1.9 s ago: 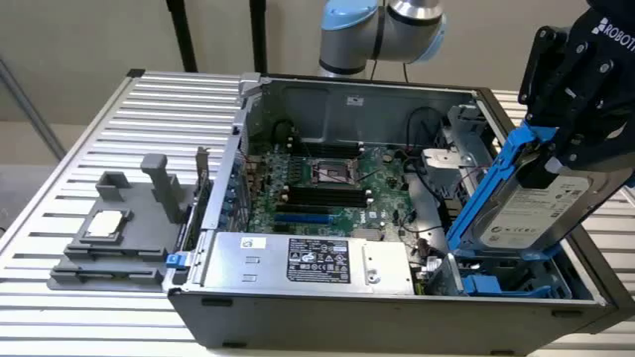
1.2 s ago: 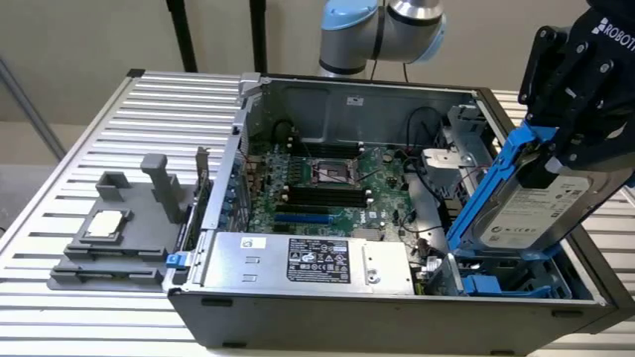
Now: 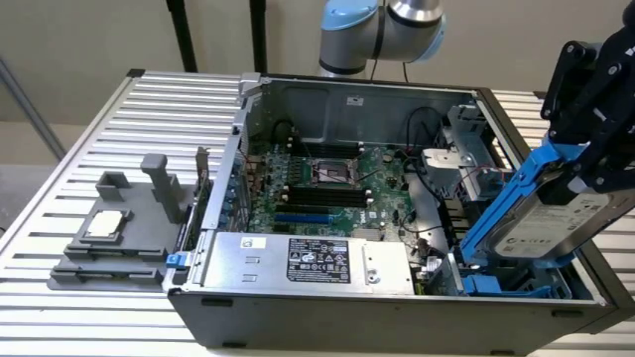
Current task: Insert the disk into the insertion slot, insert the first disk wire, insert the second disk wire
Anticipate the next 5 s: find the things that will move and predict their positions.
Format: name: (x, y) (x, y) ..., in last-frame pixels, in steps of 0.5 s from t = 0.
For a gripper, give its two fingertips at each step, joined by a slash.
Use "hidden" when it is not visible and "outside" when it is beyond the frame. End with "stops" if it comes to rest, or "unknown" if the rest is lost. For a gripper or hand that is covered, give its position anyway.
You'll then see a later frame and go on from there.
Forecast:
hard disk in blue caddy: (555, 208) (553, 213) (552, 216) (551, 217) (551, 218) (550, 220) (549, 221) stops
gripper: (543, 177)/(556, 198) (544, 185)/(557, 207) (541, 185)/(554, 207) (541, 188)/(555, 210) (541, 190)/(554, 212) (540, 192)/(554, 214) (539, 192)/(552, 215) (539, 194)/(551, 216) stops

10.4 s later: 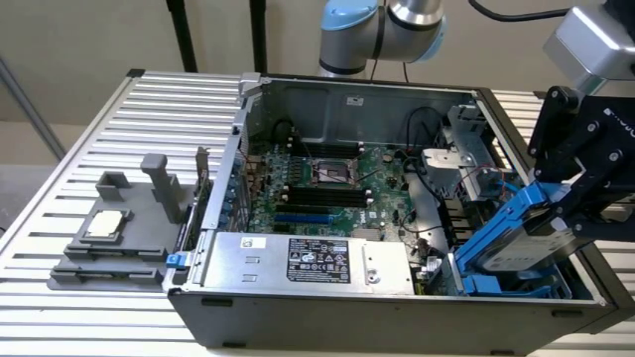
hard disk in blue caddy: (540, 232) (534, 237) (529, 243) (524, 248) (495, 269) stops
gripper: (530, 205)/(542, 228) (527, 207)/(539, 229) (526, 208)/(538, 230) (525, 206)/(539, 233) (522, 198)/(544, 240) (531, 198)/(553, 240) (537, 202)/(555, 235) (540, 210)/(550, 228) stops

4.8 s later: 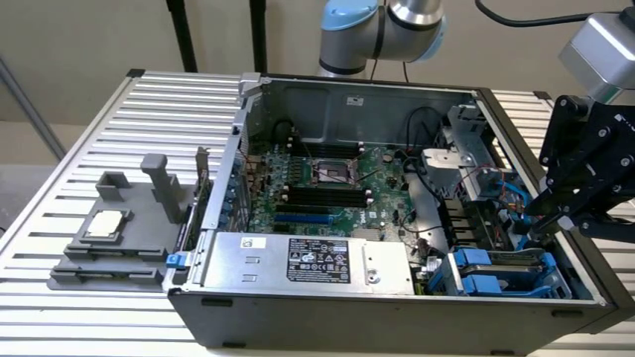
gripper: (541, 212)/(549, 227) (541, 212)/(549, 227) (547, 212)/(556, 227) (560, 217)/(568, 232) (562, 218)/(571, 232) (550, 212)/(558, 225) (549, 212)/(557, 225) (545, 217)/(553, 230) (540, 222)/(547, 234) (532, 221)/(539, 234) (526, 215)/(536, 232)

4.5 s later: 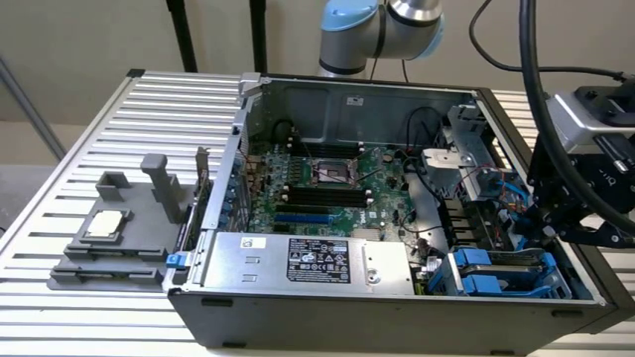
gripper: (532, 221)/(539, 234) (526, 215)/(536, 232) (519, 215)/(530, 233) (521, 219)/(532, 238) (526, 229)/(538, 249) (533, 236)/(545, 257) (541, 241)/(554, 262) stops

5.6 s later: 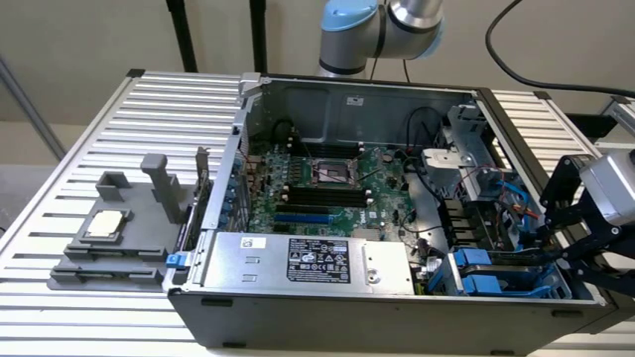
gripper: (540, 237)/(550, 259) (539, 236)/(549, 257) (540, 236)/(550, 258) (543, 237)/(554, 258) (546, 238)/(557, 257) (549, 244)/(553, 251) (549, 245)/(552, 250) (547, 244)/(550, 249) (538, 241)/(541, 247) (526, 242)/(529, 248) (528, 250)/(531, 256)

